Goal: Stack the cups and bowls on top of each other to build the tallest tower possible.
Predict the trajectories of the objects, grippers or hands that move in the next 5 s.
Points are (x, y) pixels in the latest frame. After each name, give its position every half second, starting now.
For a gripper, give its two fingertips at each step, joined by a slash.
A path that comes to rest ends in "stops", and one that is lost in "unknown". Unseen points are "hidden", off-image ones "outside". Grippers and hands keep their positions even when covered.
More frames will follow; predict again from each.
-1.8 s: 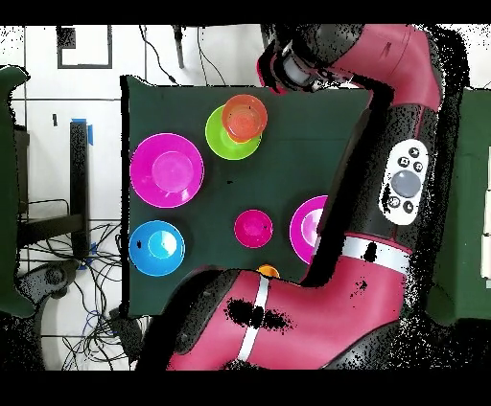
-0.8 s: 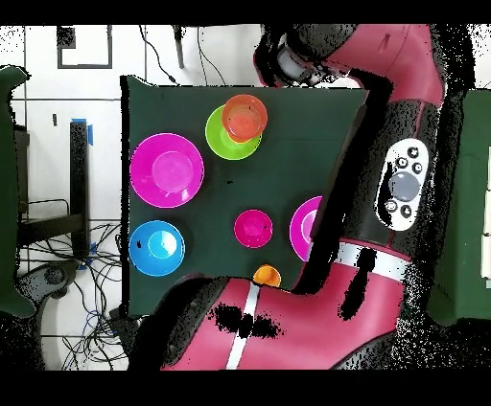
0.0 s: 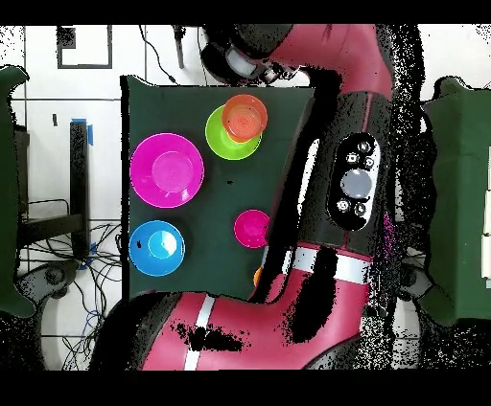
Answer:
small red cup: (233, 69) (238, 85) (241, 94) (242, 96) (242, 97) (242, 99) (242, 100) stops
gripper: (255, 65)/(255, 65) (252, 83)/(252, 83) (253, 93)/(253, 93) (254, 93)/(254, 93) (256, 95)/(256, 95) (256, 100)/(256, 100) (257, 99)/(257, 99) (258, 96)/(258, 96) (259, 94)/(259, 94) (259, 96)/(259, 96) (258, 102)/(258, 102)

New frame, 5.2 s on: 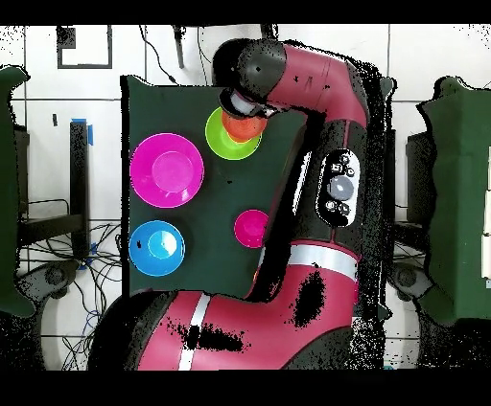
small red cup: (243, 105) (243, 105) (243, 105) (243, 107) hidden hidden hidden hidden hidden hidden (252, 56)
translucent orange bowl: (245, 118) (245, 118) (245, 118) (245, 118) (245, 118) (245, 118) (246, 116) (249, 110) (259, 107) (271, 110) (275, 113)
gripper: (258, 103)/(258, 103) (259, 101)/(259, 101) (260, 98)/(260, 98) (258, 101)/(258, 101) (254, 108)/(254, 108) (252, 113)/(252, 113) (253, 113)/(253, 113) (246, 108)/(259, 118) (234, 105)/(248, 115) (215, 99)/(229, 108) (198, 105)/(212, 112)

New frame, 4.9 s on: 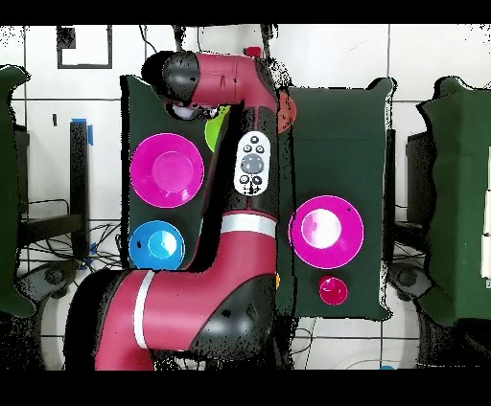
small red cup: (252, 54) (248, 66) (242, 74) (237, 74) hidden hidden hidden hidden (236, 69) stops
gripper: (201, 103)/(215, 111) (185, 107)/(198, 113) (159, 103)/(173, 108) (155, 106)/(169, 112) (194, 110)/(207, 117) (216, 106)/(228, 114) (219, 100)/(232, 109) (223, 100)/(236, 110) (228, 109)/(240, 118) (239, 116)/(250, 127) (244, 118)/(254, 129)

